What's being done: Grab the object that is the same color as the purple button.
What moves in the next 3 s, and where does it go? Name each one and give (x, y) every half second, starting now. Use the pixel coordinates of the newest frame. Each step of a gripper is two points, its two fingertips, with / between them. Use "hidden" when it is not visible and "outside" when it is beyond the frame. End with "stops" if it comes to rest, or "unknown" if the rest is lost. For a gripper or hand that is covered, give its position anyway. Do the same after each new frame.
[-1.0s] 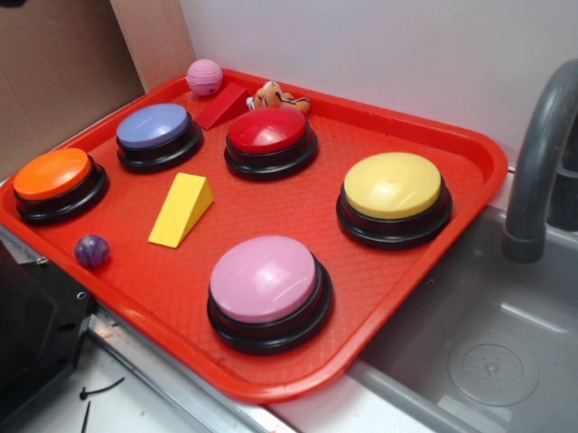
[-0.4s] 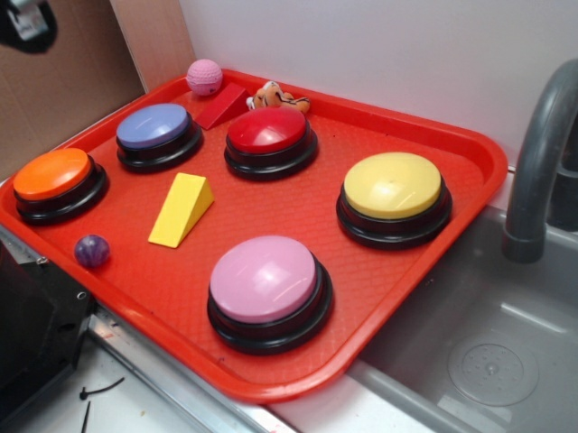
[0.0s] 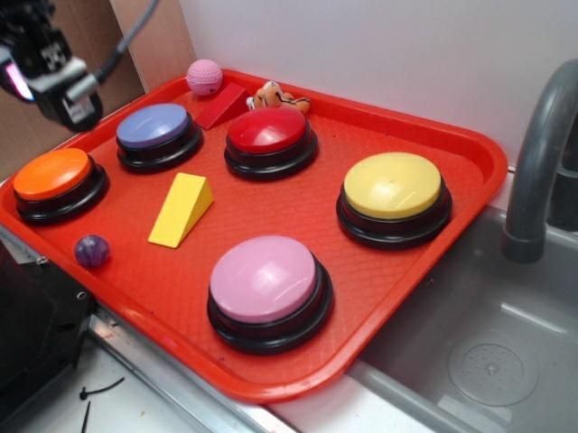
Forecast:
robot's right gripper: (45, 92)/(88, 110) (73, 166)/(116, 187) (79, 201)/(123, 227) (83, 228)/(128, 258) (82, 248)/(128, 279) (90, 251)/(122, 274) (87, 238)/(118, 256)

